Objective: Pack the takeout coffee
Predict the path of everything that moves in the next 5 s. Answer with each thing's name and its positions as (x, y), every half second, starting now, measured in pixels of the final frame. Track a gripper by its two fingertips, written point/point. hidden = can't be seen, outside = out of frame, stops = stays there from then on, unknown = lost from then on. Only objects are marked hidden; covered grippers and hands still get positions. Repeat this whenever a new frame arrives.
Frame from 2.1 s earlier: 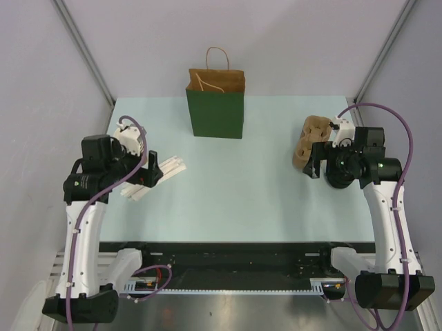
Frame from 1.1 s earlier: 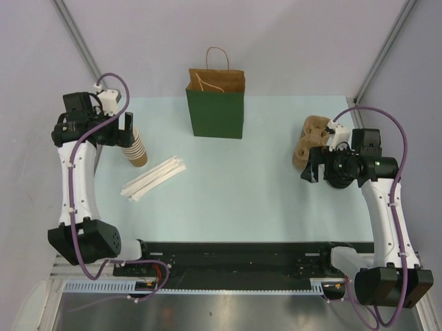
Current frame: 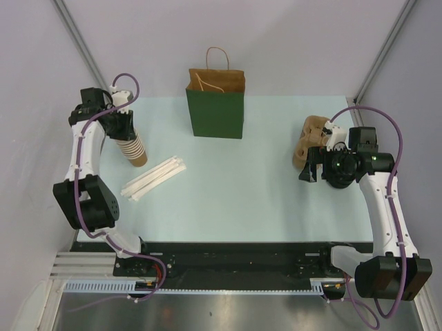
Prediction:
brown paper cup: (132, 141) (128, 141) (126, 134) (120, 113) (171, 148) (223, 188) hidden hidden (229, 187) stops
robot's left gripper: (131, 137)/(136, 138) (134, 137)/(134, 137) (135, 135)/(135, 135) (127, 112)/(127, 112) (199, 166)/(199, 166) (230, 192)/(230, 192) (233, 191)/(235, 194) (238, 170)/(247, 192) (222, 164)/(232, 184) stops
robot's right gripper: (300, 177)/(321, 175) (300, 177)/(321, 175) (300, 177)/(321, 175) (300, 177)/(321, 175) (312, 174)/(334, 175) (325, 174)/(348, 177) (330, 173)/(353, 176) (347, 170)/(371, 170) (342, 169)/(353, 169) (334, 166)/(345, 166) (333, 168)/(342, 169)

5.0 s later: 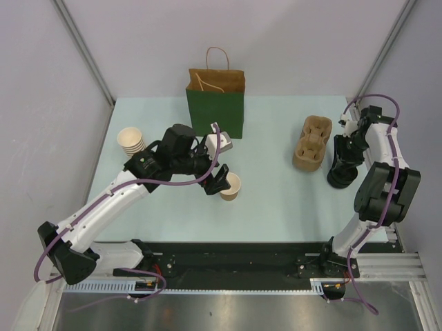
robot's right gripper: (333, 168)/(342, 169) (333, 169)/(341, 169) (333, 170)/(340, 170) (334, 169)/(339, 170) (334, 170)/(337, 170) (338, 171)/(338, 171) (340, 169)/(340, 169) (338, 169)/(339, 169) (336, 168)/(343, 168) (350, 171)/(357, 172) (351, 174)/(361, 177)

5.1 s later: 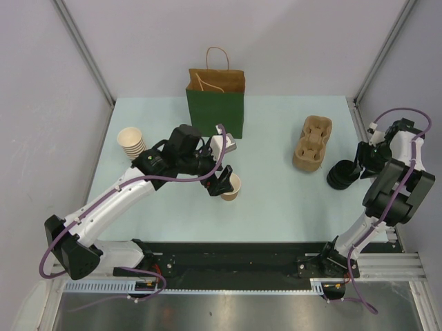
black cup lid: (347, 170) (347, 170) (347, 170) (349, 167) (332, 157) (281, 165) (250, 194) (246, 197) (244, 198) stops
robot's left gripper: (223, 170)/(233, 189) (223, 169)/(233, 188) (223, 169)/(233, 188) (223, 169)/(233, 188) (221, 166)/(231, 186) (215, 158)/(219, 190) (240, 200)/(236, 213) (243, 199)/(241, 203) (244, 204)/(242, 207) (246, 203)/(245, 204) (243, 192)/(243, 192)
robot's right gripper: (351, 174)/(361, 177) (354, 172)/(361, 174) (355, 172)/(360, 174) (360, 171)/(361, 171) (358, 151)/(360, 151) (273, 167)/(274, 167) (251, 193)/(251, 193) (245, 200)/(245, 201) (244, 202)/(245, 202) (244, 203)/(245, 203) (259, 166)/(264, 173)

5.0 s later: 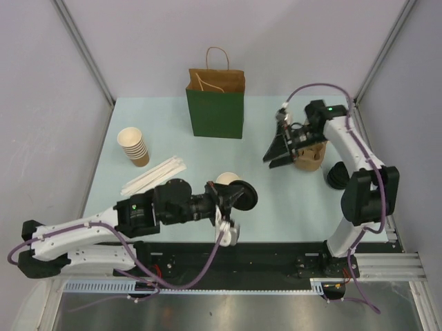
black cup lid: (242, 195) (231, 177) (227, 180) (229, 182) stops
robot's left gripper: (243, 189)/(243, 189) (228, 166)/(228, 166) (223, 172)/(223, 172) (227, 173)/(227, 173) (225, 174)/(225, 174) (225, 174)/(225, 174) (221, 174)/(225, 178) (218, 165)/(223, 170) (228, 183)/(229, 183) (228, 187)/(229, 187) (228, 187)/(229, 187)
robot's right gripper: (263, 161)/(268, 167) (274, 133)/(288, 126) (248, 167)/(262, 163) (249, 167)/(263, 164) (250, 167)/(263, 164) (250, 166)/(263, 164) (250, 166)/(263, 163) (244, 167)/(249, 166) (230, 179)/(231, 179) (232, 187)/(232, 187) (232, 187)/(232, 187)

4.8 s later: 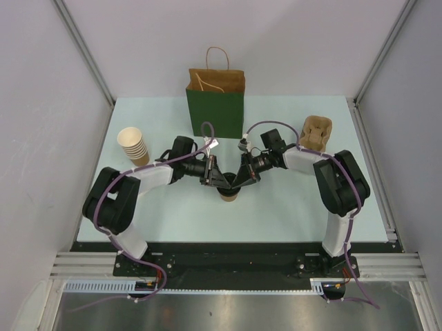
robot's left gripper: (229, 187)/(229, 187) (228, 187)/(228, 187) (224, 183)/(225, 183) (226, 176)/(228, 175) (224, 170)/(227, 170) (224, 176)/(226, 177) (227, 182)/(228, 182) (228, 182)/(228, 182) (229, 182)/(229, 182) (229, 179)/(230, 179) (229, 186)/(231, 186)
robot's right gripper: (233, 187)/(233, 187) (233, 187)/(233, 187) (229, 188)/(230, 189) (233, 180)/(234, 181) (233, 179)/(235, 180) (231, 173)/(232, 173) (231, 175)/(232, 176) (232, 178)/(233, 178) (232, 178)/(232, 178) (227, 181)/(228, 181) (229, 183)/(230, 184)

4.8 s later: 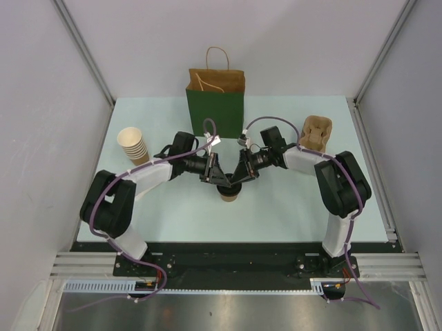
brown paper cup: (229, 188) (230, 188) (230, 188) (231, 188) (231, 188) (226, 183) (196, 151) (186, 146) stops
black cup lid: (229, 185) (230, 184) (230, 183) (231, 183) (231, 183) (226, 178) (195, 147) (185, 141) stops
robot's left gripper: (229, 185)/(231, 185) (223, 171)/(232, 176) (223, 166)/(236, 183) (224, 175)/(237, 192) (226, 177)/(236, 190) (224, 175)/(234, 188) (188, 139)/(201, 148) (179, 138)/(192, 144) (176, 137)/(195, 145) (172, 120)/(192, 128) (186, 132)/(206, 145)
robot's right gripper: (229, 183)/(230, 184) (230, 173)/(232, 175) (254, 155)/(265, 156) (256, 155)/(269, 156) (257, 155)/(269, 156) (258, 155)/(270, 156) (258, 154)/(271, 155) (259, 153)/(271, 155) (261, 152)/(273, 153) (280, 133)/(294, 130) (323, 134)/(330, 134)

